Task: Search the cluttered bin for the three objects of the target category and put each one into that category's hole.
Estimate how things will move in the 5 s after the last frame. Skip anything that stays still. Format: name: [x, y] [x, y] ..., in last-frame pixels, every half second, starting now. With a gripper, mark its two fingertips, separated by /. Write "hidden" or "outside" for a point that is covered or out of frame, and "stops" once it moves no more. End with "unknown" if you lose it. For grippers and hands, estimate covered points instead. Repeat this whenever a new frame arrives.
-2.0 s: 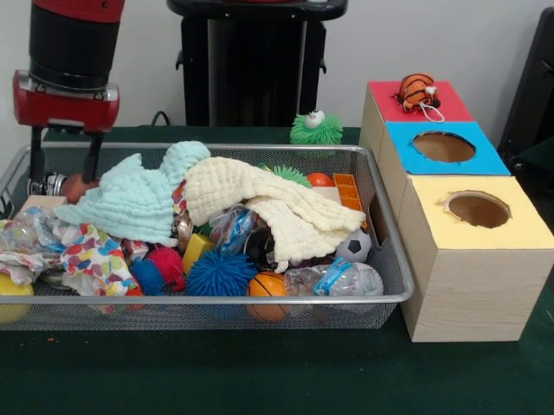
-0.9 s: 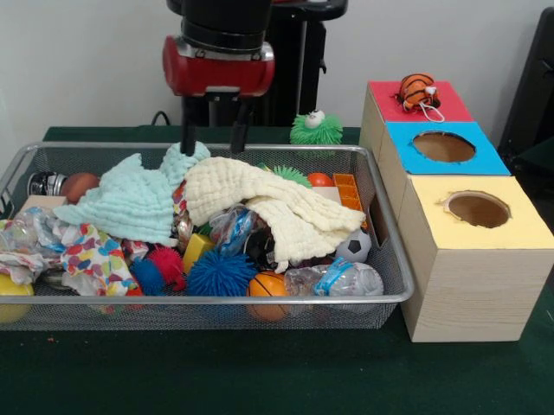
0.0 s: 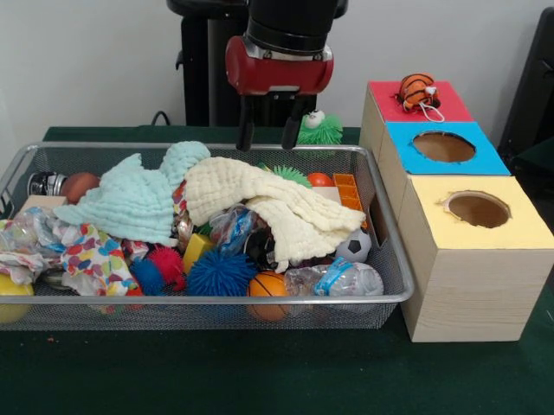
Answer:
cream cloth: [272, 206] [272, 206] [272, 206] [272, 206] [271, 205] [268, 204] [252, 203] [190, 206] [135, 205] [120, 200] [109, 197]
light blue cloth: [136, 195] [136, 195] [136, 195] [136, 195] [136, 195] [136, 195] [132, 196] [115, 199] [93, 204] [84, 206] [77, 205]
crumpled polka-dot paper: [195, 197] [195, 197] [195, 197] [195, 197] [195, 198] [194, 200] [192, 201] hidden [207, 200] [197, 196] [186, 192]
crushed plastic bottle: [232, 229] [232, 229] [232, 229] [231, 229] [230, 230] [226, 232] [212, 237] [178, 255] [177, 261] stops
gripper: [278, 148]/[246, 150] [274, 155]/[244, 157] [270, 171]/[242, 173] [264, 189]/[237, 191] [254, 201]/[227, 203] [237, 205]/[237, 205] [219, 204]/[219, 204] [145, 192]/[145, 192] [82, 178]/[82, 178] [70, 176]/[70, 176] [58, 175]/[58, 175]

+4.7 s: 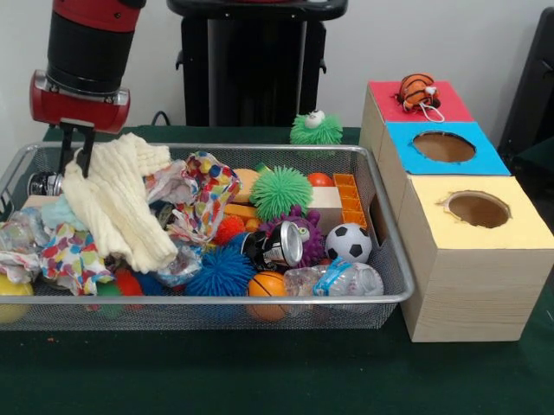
cream cloth: [118, 199] [104, 196] [84, 194] [73, 195] [104, 213] stops
light blue cloth: [82, 206] [73, 205] [58, 204] [50, 206] hidden hidden hidden hidden hidden hidden hidden
crumpled polka-dot paper: [195, 195] [179, 189] [159, 183] [149, 183] [180, 187] stops
gripper: [67, 176]/[67, 176] [52, 174]/[52, 174] [25, 172]/[25, 172] [13, 174]/[13, 174] [40, 180]/[1, 177] [45, 180]/[5, 176] [98, 182]/[59, 179] [196, 182]/[162, 182] [253, 179]/[221, 179] [247, 184]/[216, 185] [252, 213]/[221, 214]

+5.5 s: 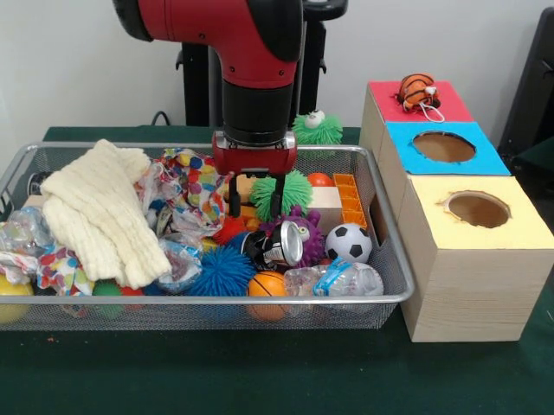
green spiky toy: [281, 195] [284, 195] [285, 197] [285, 197] [286, 198] [282, 199] [279, 198] [277, 196] [268, 187] [239, 174] [207, 164]
purple spiky toy: [296, 239] [299, 239] [305, 240] [305, 239] [304, 239] [299, 239] [294, 238] [287, 233] [269, 223] [247, 208] [223, 196]
crumpled polka-dot paper: [186, 192] [195, 192] [198, 191] [194, 189] [192, 189] [192, 188] [191, 188] [189, 188] [186, 188] [178, 188] [164, 184]
gripper: [265, 215]/[236, 216] [287, 218]/[259, 220] [304, 223]/[276, 226] [325, 223]/[298, 228] [332, 230]/[304, 234] [320, 234]/[292, 237] [282, 234]/[279, 234] [264, 228]/[264, 228] [240, 214]/[240, 214] [209, 201]/[209, 201] [173, 188]/[173, 188]

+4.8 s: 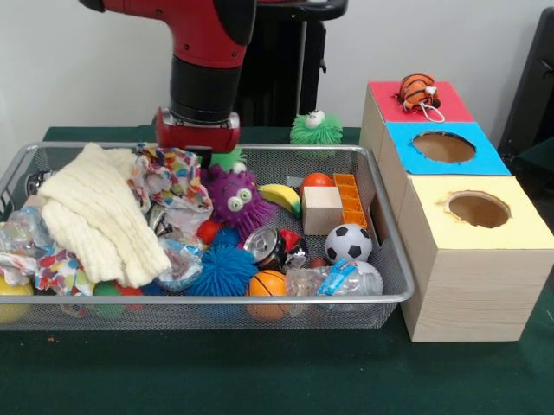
cream cloth: [100, 214] [96, 215] [90, 217] [89, 217] [94, 216] [99, 215] stops
green spiky toy: [216, 166] [192, 161] [164, 158] [156, 156] [178, 159] [215, 159] [247, 158] [291, 155] [307, 150] [311, 148] [296, 159]
purple spiky toy: [234, 200] [208, 190] [181, 183] [176, 181] [194, 191] [217, 197] [240, 197] [282, 192] [317, 183] [331, 187] [339, 198]
crumpled polka-dot paper: [171, 186] [154, 181] [131, 176] [125, 174] [143, 178] [162, 177] [172, 178] [183, 177] stops
dark blue block: hidden hidden hidden hidden hidden hidden [238, 177] [275, 176] [302, 174] [303, 177] [300, 184]
toy hamburger: hidden [234, 193] [233, 193] [233, 193] [238, 193] [251, 195] [266, 200] stops
gripper: [188, 192]/[188, 192] [158, 184]/[158, 184] [136, 177]/[136, 177] [129, 175]/[129, 175] [156, 182]/[156, 182] [199, 179]/[199, 179] [246, 173]/[246, 173] [288, 167]/[288, 167] [316, 157]/[316, 157] [341, 152]/[319, 158] [334, 147]/[306, 154]

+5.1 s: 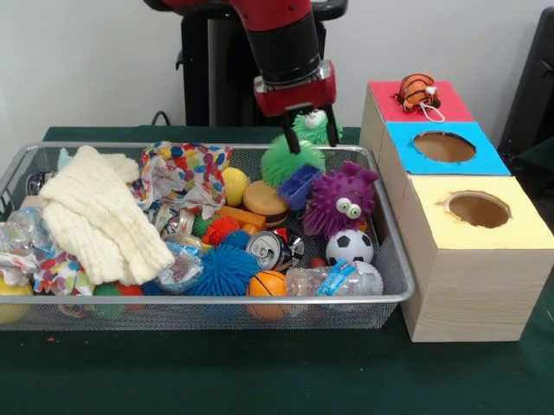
cream cloth: [102, 216] [102, 216] [102, 216] [102, 216] [102, 216] [102, 216] [113, 220] [121, 221] [123, 225] [126, 233] [138, 234]
light blue cloth: [87, 192] [87, 192] [87, 192] [87, 192] [87, 192] [87, 192] [89, 195] [96, 203] [103, 214] [114, 219] [145, 218]
crumpled polka-dot paper: [183, 177] [183, 177] [183, 177] [183, 177] [183, 177] [183, 177] [191, 179] [198, 180] [190, 183] [197, 185] [224, 190]
crushed black can: [274, 250] [274, 250] [274, 250] [274, 250] [274, 250] [274, 250] [274, 250] [274, 250] [274, 250] [275, 251] [287, 253]
dark blue block: [299, 186] [287, 217] [287, 217] [287, 217] [287, 217] [287, 217] [287, 217] [287, 217] [287, 217] [287, 217] [292, 216]
gripper: [325, 145]/[297, 151] [280, 139]/[251, 143] [233, 142]/[200, 144] [176, 141]/[141, 141] [100, 145]/[62, 141] [60, 164]/[23, 160] [82, 188]/[48, 187] [97, 205]/[66, 205] [95, 230]/[93, 230] [104, 231]/[104, 231] [147, 221]/[147, 221]

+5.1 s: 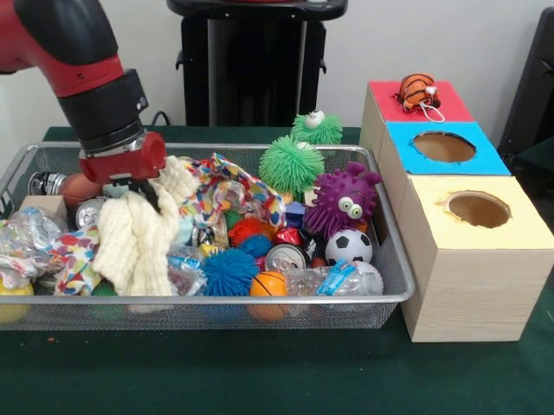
cream cloth: [141, 233] [185, 235] [250, 231] [282, 228] [281, 227] [283, 222] [267, 208] [257, 208] stops
light blue cloth: [151, 218] [203, 227] [247, 215] [267, 209] [267, 208] [269, 203] [272, 198] stops
green spiky toy: [291, 165] [293, 163] [300, 164] [303, 164] [303, 164] [301, 163] hidden [296, 161] stops
crumpled polka-dot paper: [230, 191] [264, 199] [302, 187] [319, 182] [318, 182] [317, 181] [314, 179] stops
crushed plastic bottle: [182, 273] [203, 278] [235, 279] [251, 279] [251, 279] [252, 280] [247, 277] stops
gripper: [146, 221]/[146, 221] [174, 235]/[174, 235] [264, 226]/[264, 226] [282, 222]/[282, 222] [279, 221]/[277, 221] [291, 214]/[263, 218] [268, 173]/[239, 175] [217, 142]/[186, 141] [160, 139]/[127, 136] [89, 138]/[53, 132] [14, 137]/outside

